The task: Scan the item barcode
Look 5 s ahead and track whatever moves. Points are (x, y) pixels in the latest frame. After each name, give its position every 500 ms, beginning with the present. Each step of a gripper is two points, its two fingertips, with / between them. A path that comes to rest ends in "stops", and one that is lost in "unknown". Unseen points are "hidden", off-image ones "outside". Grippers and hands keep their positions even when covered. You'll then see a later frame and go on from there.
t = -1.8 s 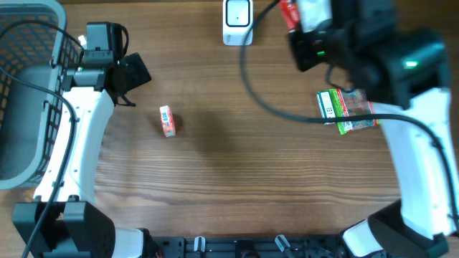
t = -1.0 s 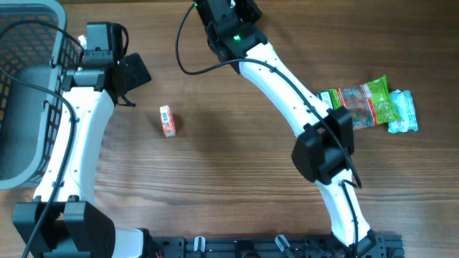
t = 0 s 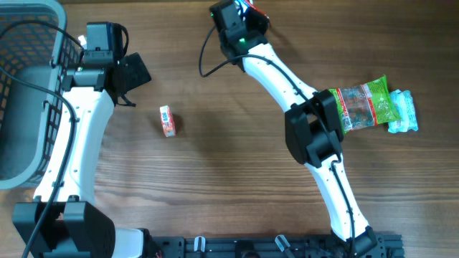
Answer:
red stick packet: (254, 7) (252, 14) (249, 20) (243, 19) (263, 13) (296, 50) (301, 109) hidden (313, 109) stops
robot's right gripper: (262, 19)/(262, 19) (261, 26)/(261, 25) (258, 36)/(258, 36) (255, 40)/(255, 39) (267, 23)/(268, 23) (302, 85)/(303, 85) (310, 122)/(310, 122) (322, 122)/(333, 121) (224, 102)/(244, 99) (164, 127)/(184, 119) (157, 131)/(174, 121)

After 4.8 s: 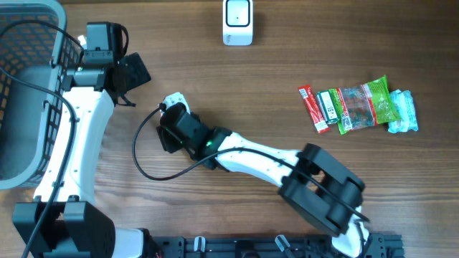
robot's right gripper: (158, 130)/(176, 121) (161, 130)/(172, 123) (179, 124)/(183, 122) (255, 110)/(259, 109) (251, 116)/(259, 114) (247, 104)/(263, 101) (260, 100)/(271, 103) (257, 105)/(266, 108) (255, 107)/(264, 110) (255, 107)/(263, 110) (251, 109)/(258, 112)

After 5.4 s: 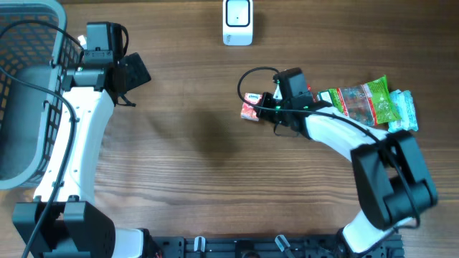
small pink-red tissue pack: (252, 107) (242, 104) (261, 113) (303, 41) hidden (245, 11) (247, 16) hidden (313, 92) (332, 103) (344, 119)
robot's right gripper: (256, 107)/(258, 108) (247, 105)/(248, 105) (270, 111)/(272, 111) (309, 40)/(312, 39) (256, 16)/(258, 14) (241, 12)/(242, 10) (246, 17)/(247, 15) (262, 16)/(263, 14) (298, 72)/(301, 71) (342, 94)/(345, 93) (342, 107)/(349, 106)

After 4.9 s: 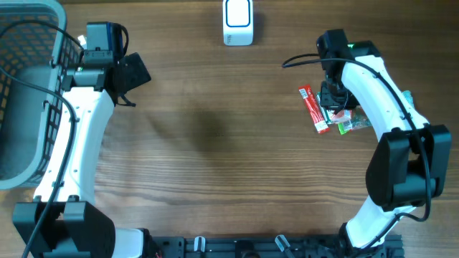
small pink-red tissue pack: (342, 115) (350, 138) stops
robot's right gripper: (344, 107)/(347, 107) (320, 102)/(350, 102) (288, 78)/(320, 80) (287, 65)/(318, 67) (287, 65)/(318, 67) (287, 65)/(318, 67) (287, 65)/(318, 67) (296, 45)/(332, 46) (330, 30)/(376, 28) (374, 107)/(431, 102) (355, 135)/(404, 129)

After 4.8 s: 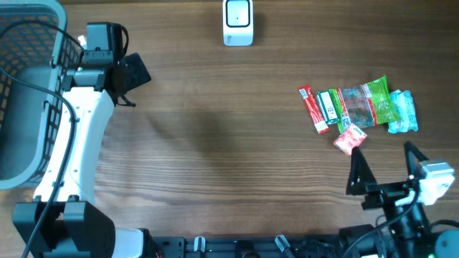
robot's left gripper: (100, 87)/(136, 72) (100, 87)/(136, 72) (100, 87)/(136, 72) (100, 87)/(136, 72) (100, 87)/(136, 72) (60, 83)/(104, 59) (6, 176)/(57, 152) (39, 194)/(82, 175) (50, 138)/(97, 140) (99, 126)/(136, 126) (119, 135)/(154, 132)
robot's right gripper: (357, 146)/(406, 140) (352, 126)/(401, 121) (329, 130)/(369, 127) (326, 133)/(365, 130) stops

